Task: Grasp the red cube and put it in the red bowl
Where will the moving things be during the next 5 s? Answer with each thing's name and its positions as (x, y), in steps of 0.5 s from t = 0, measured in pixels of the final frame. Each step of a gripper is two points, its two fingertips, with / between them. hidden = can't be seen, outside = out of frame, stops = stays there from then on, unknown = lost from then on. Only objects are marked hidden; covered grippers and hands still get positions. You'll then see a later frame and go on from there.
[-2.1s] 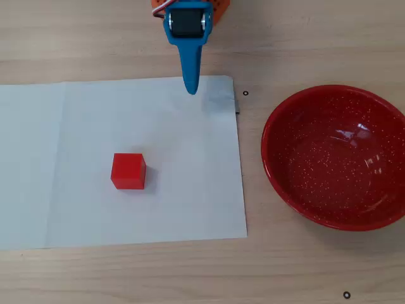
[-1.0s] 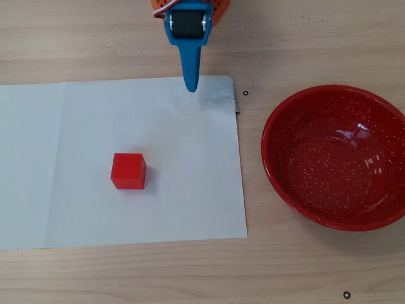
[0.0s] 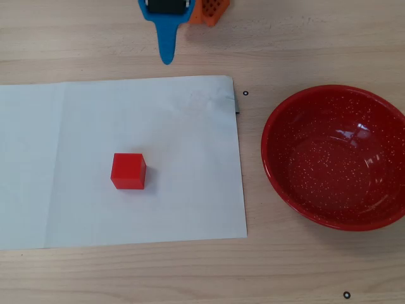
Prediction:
red cube: (128, 171) (128, 171) (128, 171) (128, 171) (128, 171) (128, 171) (128, 171) (128, 171) (128, 171) (128, 171) (135, 163)
blue gripper: (167, 63)/(168, 61) (141, 99)/(142, 95) (141, 153)/(141, 135) (133, 187)/(134, 152) (120, 203)/(123, 153) (122, 216)/(125, 157) (123, 225)/(126, 162) (123, 222)/(126, 160) (128, 218)/(129, 159) (129, 196)/(129, 158) (136, 183)/(136, 150)

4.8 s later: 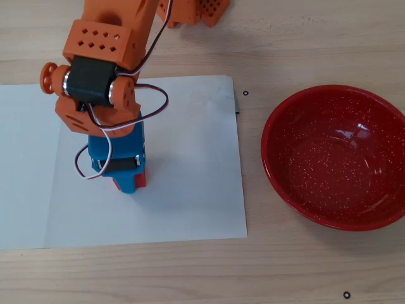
red cube: (128, 170) (146, 152) (174, 130) (248, 113) (331, 122) (351, 179) (321, 172) (315, 171) stops
blue gripper: (128, 190)/(129, 158) (147, 172)/(147, 138) (177, 151)/(173, 117) (257, 136)/(240, 100) (349, 131)/(315, 100) (367, 135)/(331, 119) (327, 110)/(317, 104) (287, 106)/(283, 102) (248, 108)/(245, 103) (208, 109)/(207, 104) (199, 103)/(199, 98)

